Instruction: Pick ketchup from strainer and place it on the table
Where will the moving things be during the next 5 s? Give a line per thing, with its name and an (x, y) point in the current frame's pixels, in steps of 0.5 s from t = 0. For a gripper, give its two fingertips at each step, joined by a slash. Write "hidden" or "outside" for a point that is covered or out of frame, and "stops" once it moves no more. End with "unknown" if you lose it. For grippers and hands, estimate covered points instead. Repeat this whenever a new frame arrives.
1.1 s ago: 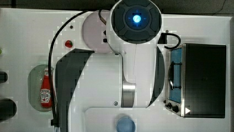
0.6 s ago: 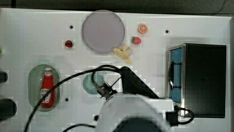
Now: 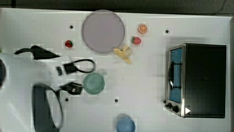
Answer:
red ketchup bottle: hidden (48, 89) (48, 89) (48, 89) (49, 89) (49, 89) (45, 86) (50, 74) (81, 61) hidden (135, 73)
gripper: (76, 87)/(54, 76) (49, 95)/(29, 92) (40, 90)/(21, 90) (51, 93)/(34, 91) (54, 94)/(38, 92) (51, 94)/(39, 92) (47, 97)/(35, 93) (47, 82)/(32, 79) (104, 68)/(91, 63) (146, 77)/(136, 70) (135, 79)/(124, 74)

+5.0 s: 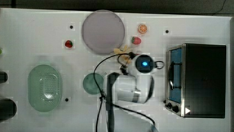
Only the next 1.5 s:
red ketchup bottle: (135, 73) hidden hidden (126, 72)
peeled toy banana: (123, 54) (119, 54) stops
gripper: (136, 79)/(126, 73) (129, 81)/(116, 76) (132, 83)/(117, 76) (144, 63)/(124, 49)

